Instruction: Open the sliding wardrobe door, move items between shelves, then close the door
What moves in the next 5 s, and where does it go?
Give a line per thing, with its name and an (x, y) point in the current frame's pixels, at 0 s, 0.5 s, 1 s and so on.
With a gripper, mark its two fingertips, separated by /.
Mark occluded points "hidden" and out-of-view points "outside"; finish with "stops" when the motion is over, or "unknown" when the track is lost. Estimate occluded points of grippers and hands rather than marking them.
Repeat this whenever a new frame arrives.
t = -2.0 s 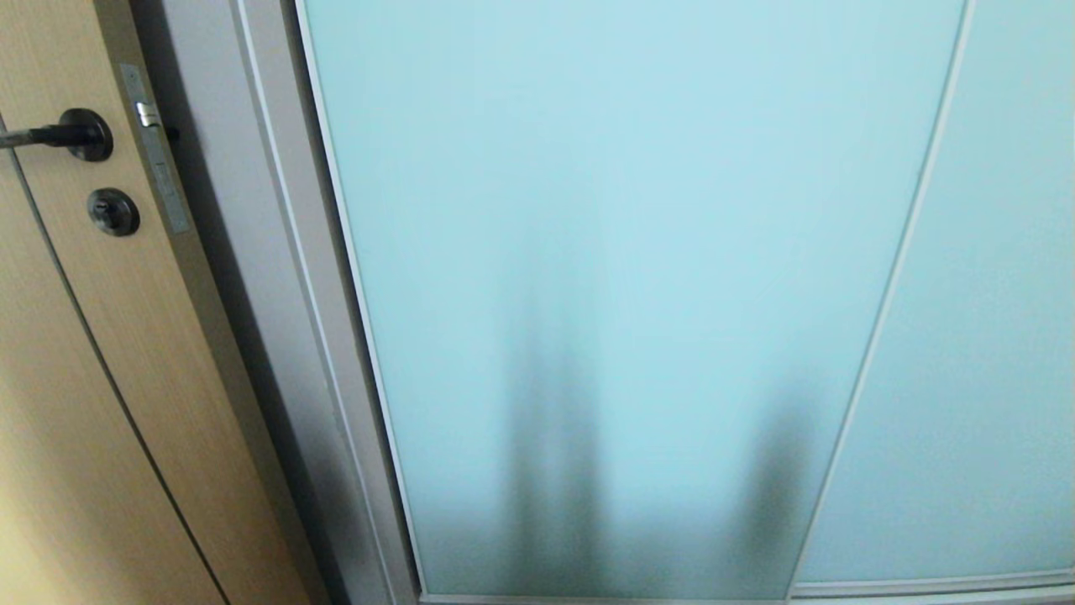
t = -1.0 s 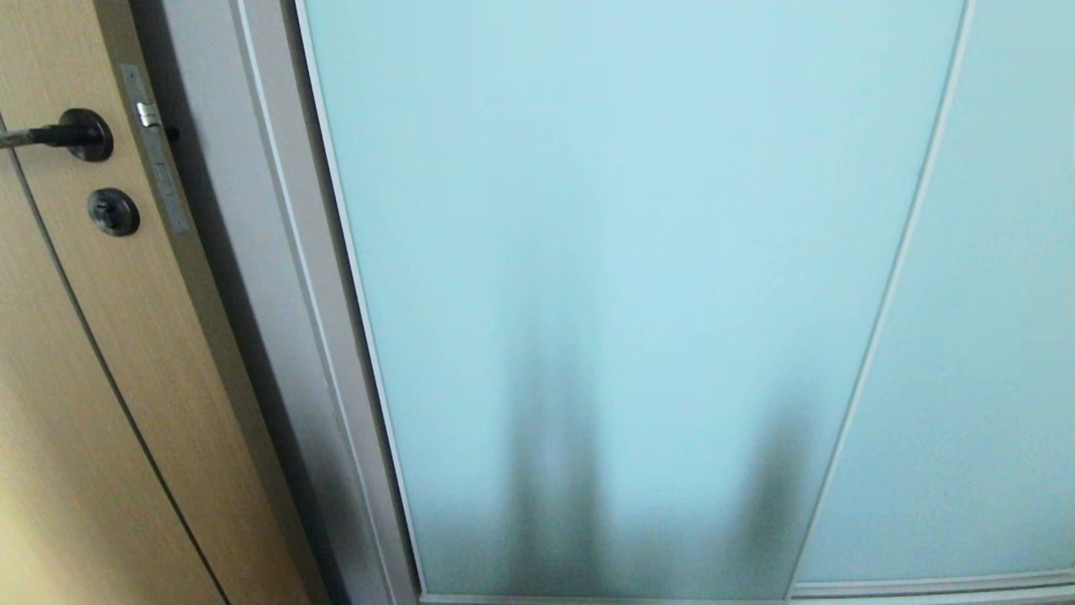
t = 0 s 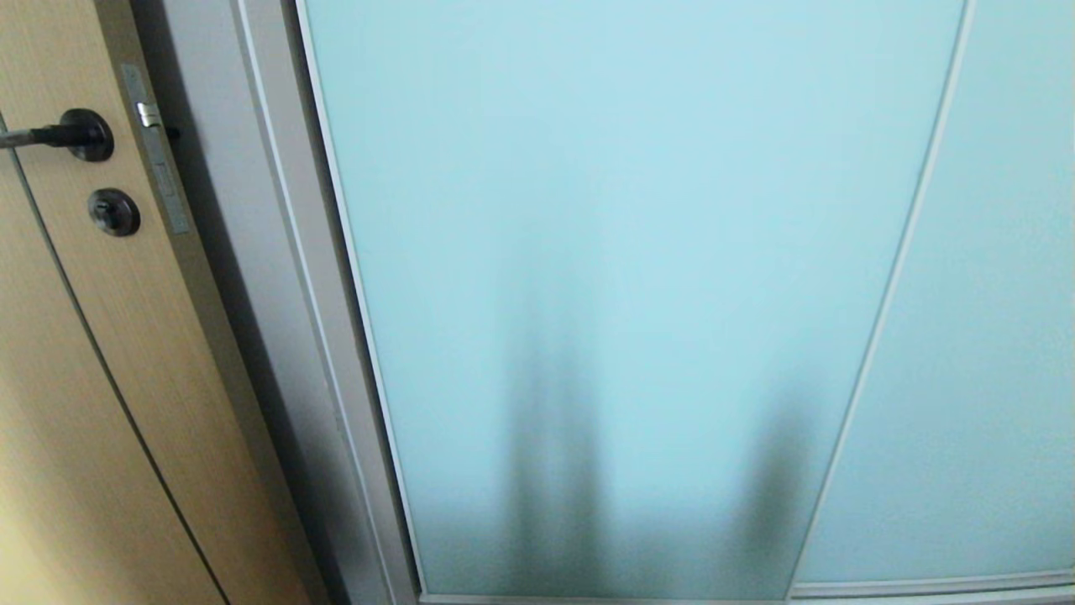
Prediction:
robot's left gripper: outside outside outside (166, 171)/(168, 171) (216, 196)/(218, 196) (254, 204)/(255, 204) (274, 208)/(276, 208) (299, 214)/(301, 214) (306, 219)/(307, 219) (319, 221)/(320, 221) (330, 228)/(331, 228)

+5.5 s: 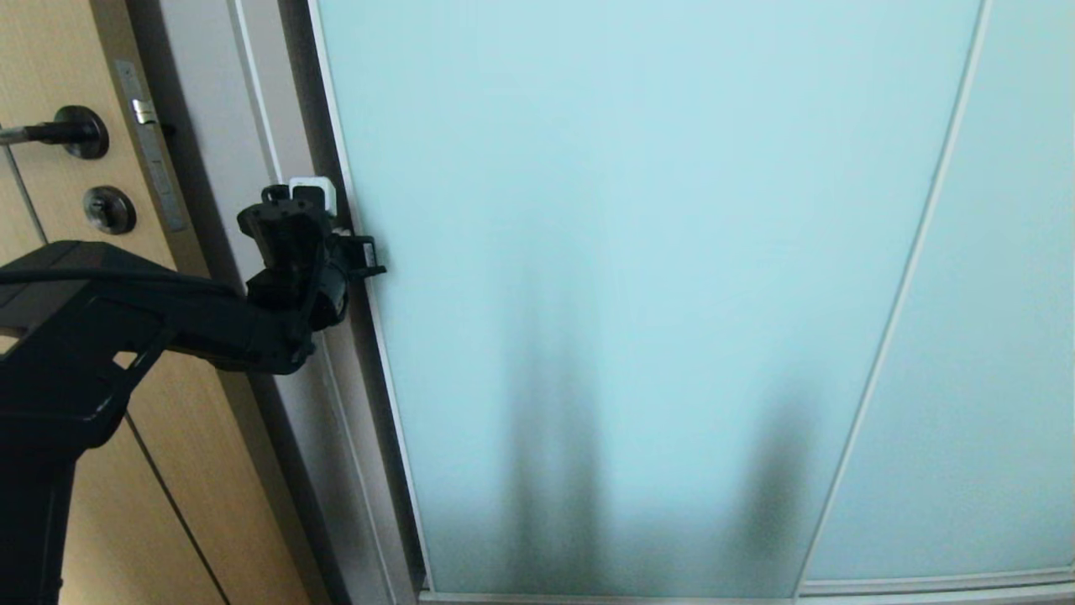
pale blue sliding wardrobe door: (633, 277) (652, 277) (698, 277) (756, 277) (813, 277) (862, 277) (903, 277) (937, 277) (966, 277) (989, 277) (1009, 277)
robot's left gripper: (340, 233)/(341, 233) (371, 238)/(372, 238) (414, 250)/(415, 250) (462, 258)/(463, 258) (489, 254)/(490, 254) (427, 201)/(428, 201) (292, 200)/(294, 200) (63, 212)/(66, 212) outside outside outside

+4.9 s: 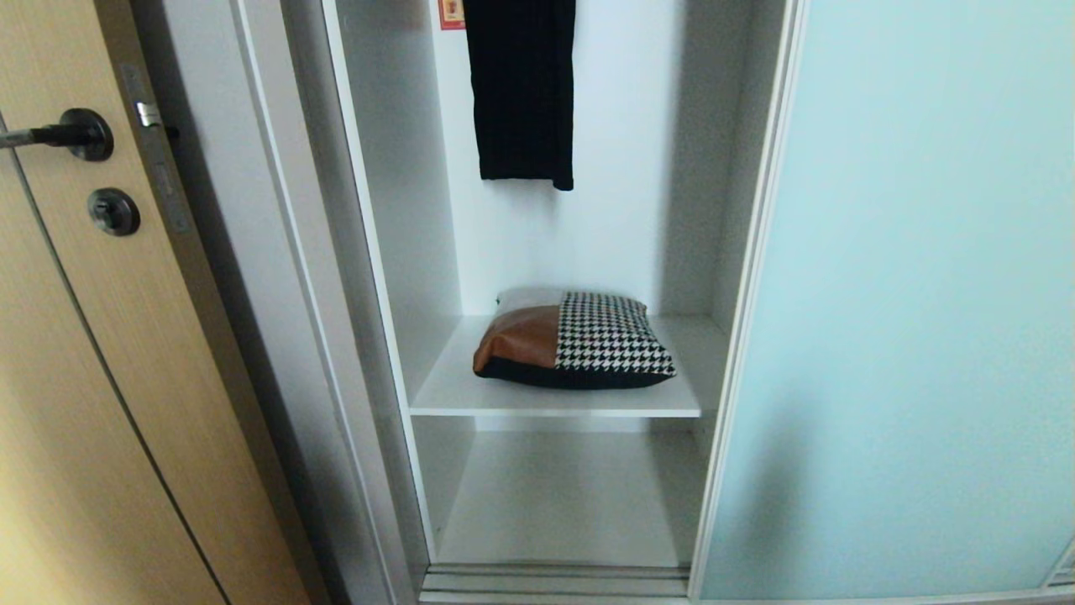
pale blue sliding wardrobe door: (1004, 277) (1022, 277) (1033, 277) (1041, 277) (1044, 277) (1045, 277) stops

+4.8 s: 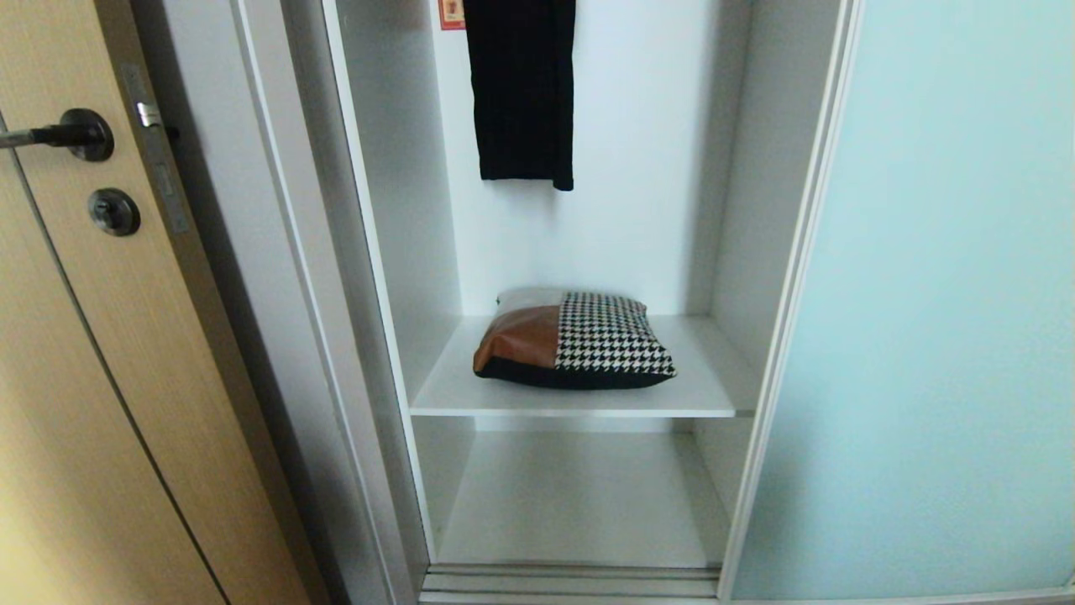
pale blue sliding wardrobe door: (1046, 277) (1062, 277) stops
robot's right gripper: outside outside outside outside outside outside outside (1038, 360)/(1039, 360) (775, 377)/(776, 377) (672, 398)/(674, 398) (619, 364)/(655, 374)

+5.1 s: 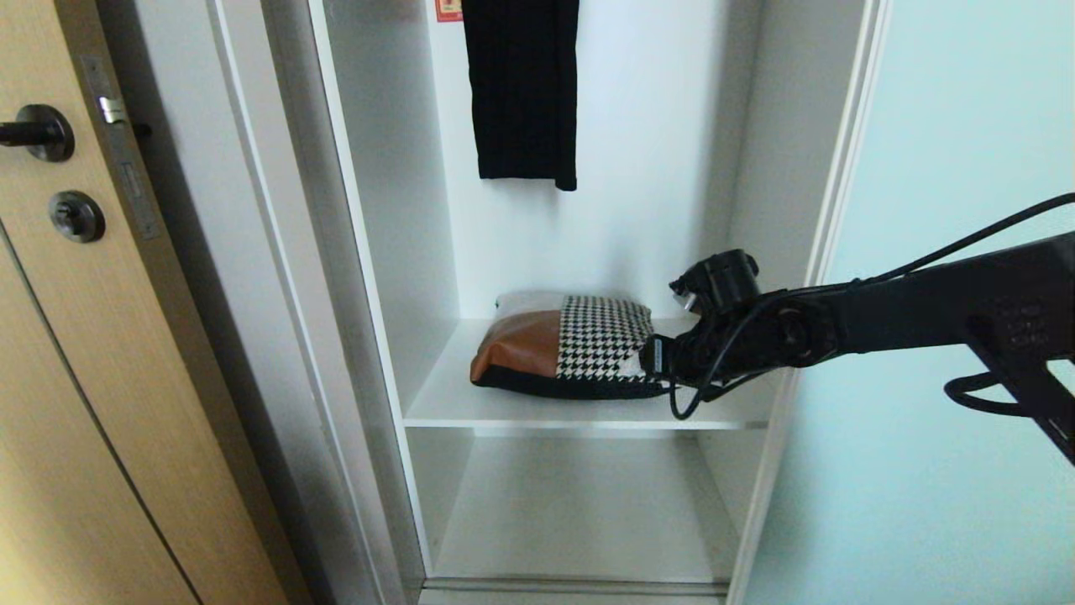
robot's right gripper: (622, 360)/(662, 372) (637, 359)/(683, 374) (636, 358)/(682, 374) (630, 360)/(674, 375) (659, 356)/(703, 373) (648, 354)/(688, 370) (637, 352)/(675, 367) (635, 363)/(673, 377) (633, 359)/(672, 373) (640, 360)/(660, 367) (648, 368)/(651, 369)

